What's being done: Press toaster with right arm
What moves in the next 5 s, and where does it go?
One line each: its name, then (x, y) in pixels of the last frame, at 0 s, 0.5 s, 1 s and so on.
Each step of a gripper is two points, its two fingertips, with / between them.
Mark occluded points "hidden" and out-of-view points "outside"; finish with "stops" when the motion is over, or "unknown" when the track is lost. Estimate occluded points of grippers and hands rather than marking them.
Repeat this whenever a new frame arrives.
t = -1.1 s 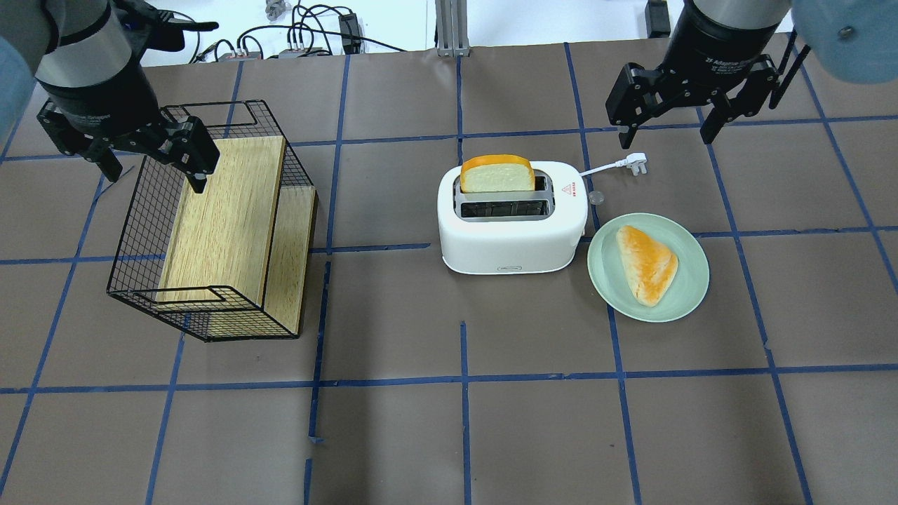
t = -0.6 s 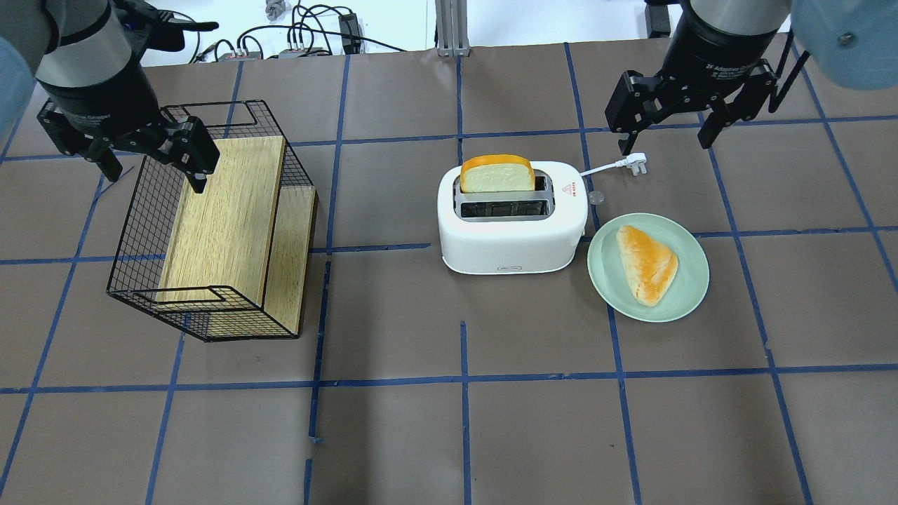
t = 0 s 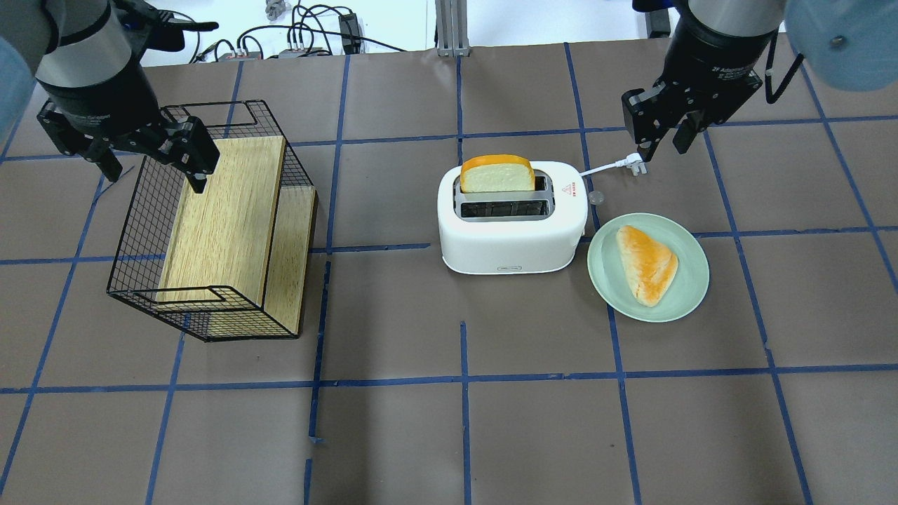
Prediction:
right gripper: (645, 159)/(682, 151) (649, 150)/(671, 149) (652, 142)/(659, 146) (644, 140)/(652, 143) (631, 147)/(638, 149) (623, 168)/(628, 171) (612, 183)/(616, 186) (604, 196)/(607, 200) (601, 207)/(604, 210) (599, 214)/(602, 217) (598, 220)/(600, 224)

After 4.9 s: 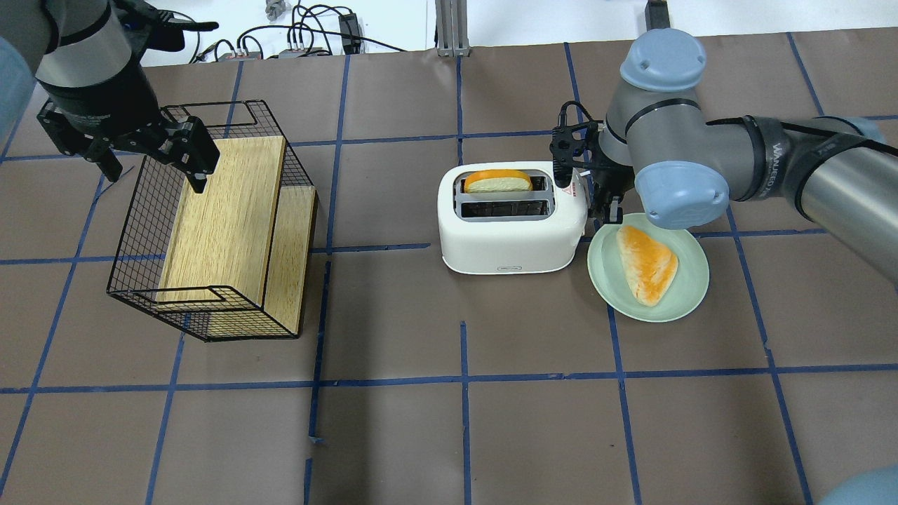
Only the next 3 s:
right gripper: (598, 220)/(600, 223) (599, 216)/(602, 220) (606, 187)/(611, 191) (614, 156)/(624, 159) (610, 145)/(644, 146) (605, 135)/(664, 133) (602, 128)/(678, 123)

